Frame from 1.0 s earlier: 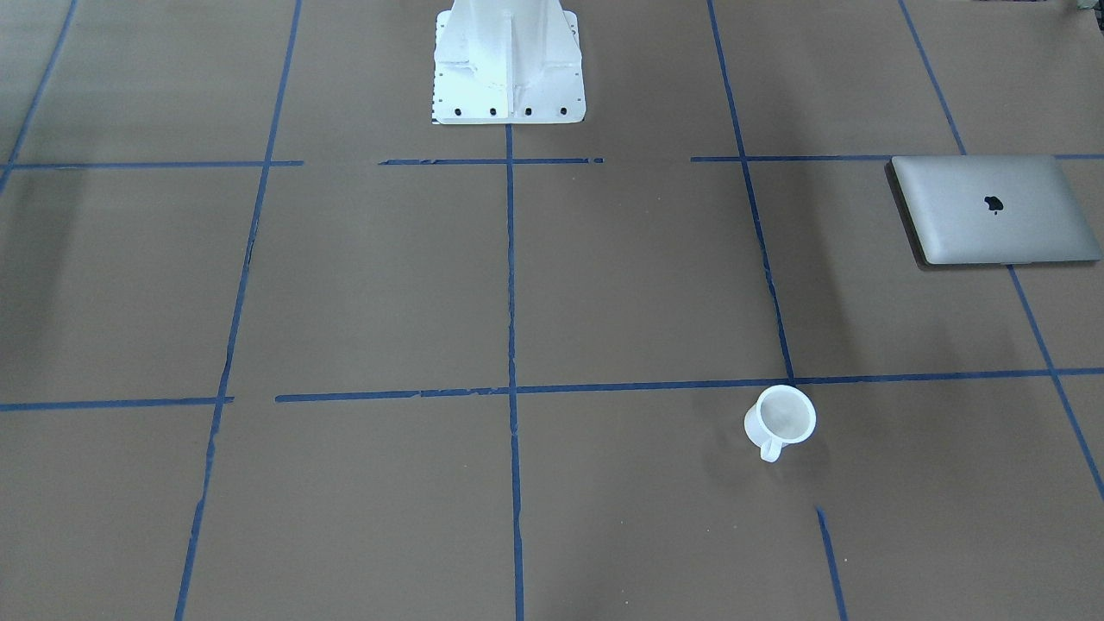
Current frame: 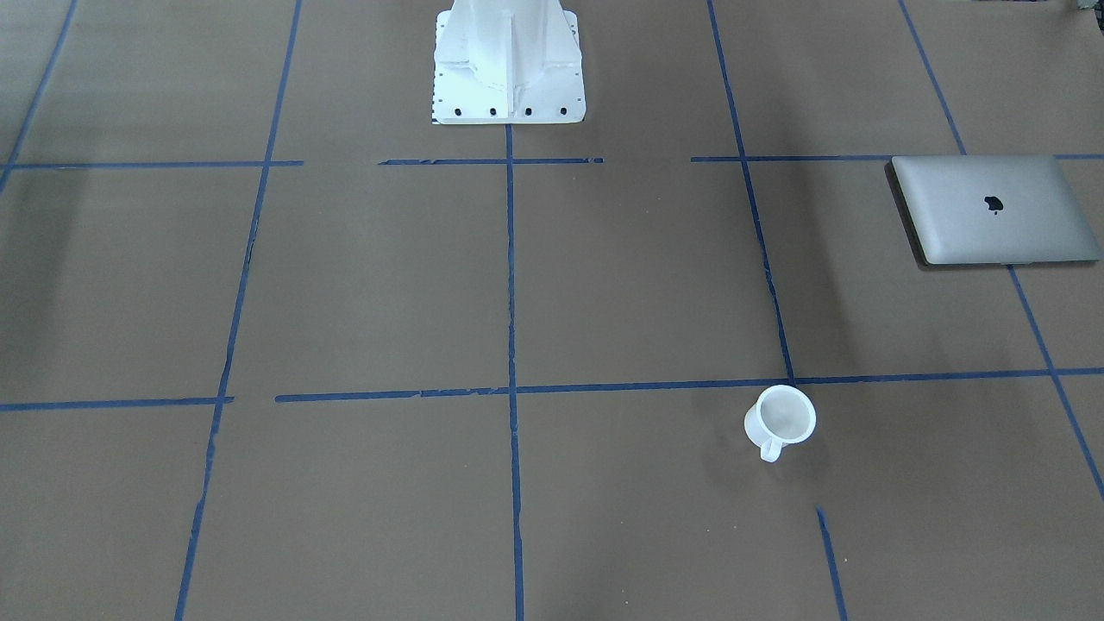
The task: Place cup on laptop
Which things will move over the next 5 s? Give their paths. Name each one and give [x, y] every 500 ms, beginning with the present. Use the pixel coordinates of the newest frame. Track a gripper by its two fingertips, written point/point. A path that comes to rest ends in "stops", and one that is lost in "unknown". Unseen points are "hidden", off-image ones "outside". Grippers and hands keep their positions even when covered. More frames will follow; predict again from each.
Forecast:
white cup: [780, 421] [780, 421] [780, 421] [780, 421] [780, 421] [780, 421] [780, 421] [844, 375] [930, 315] [1015, 254] [1040, 207]
robot's left gripper: outside outside [1066, 374]/[989, 337] [909, 439]/[835, 404] [811, 466]/[743, 442] [793, 461]/[732, 442] [768, 456]/[742, 448] [810, 470]/[798, 467] [964, 429]/[950, 428] [1032, 318]/[1019, 317] [1044, 244]/[1033, 244]

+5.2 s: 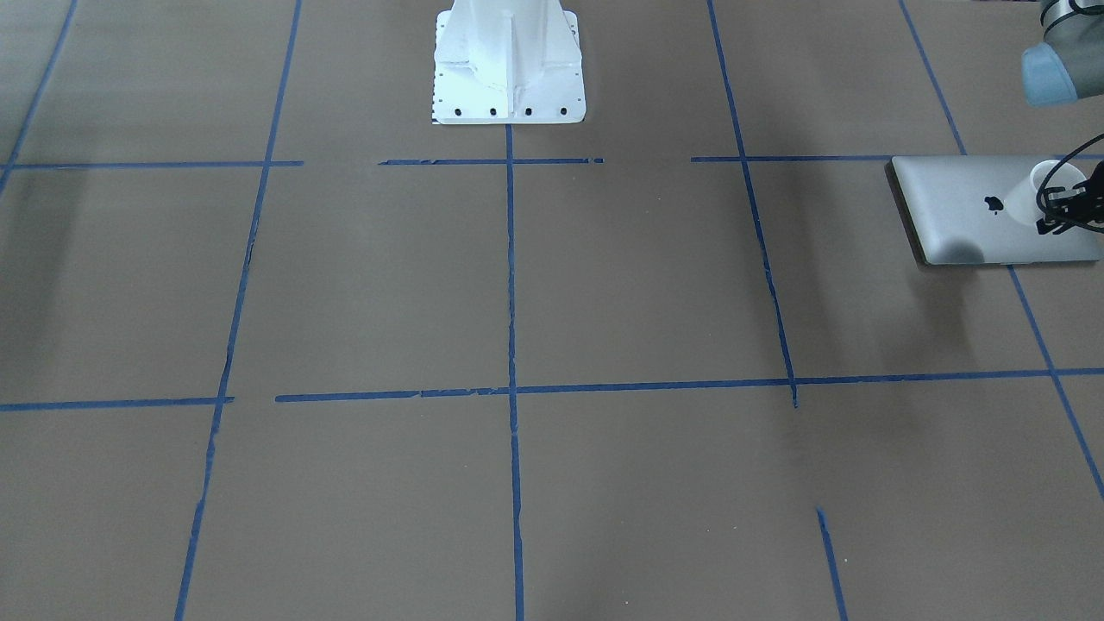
white cup: [1042, 193] [1037, 193] [1024, 191] [1011, 188] stops
robot's left gripper: [1045, 232]/[1034, 232] [1041, 227]/[1032, 228] [1026, 226]/[1018, 226] [1014, 223]/[1005, 223] [1024, 223]/[995, 223] [1080, 216]/[1026, 210] outside/[1091, 195] outside stops

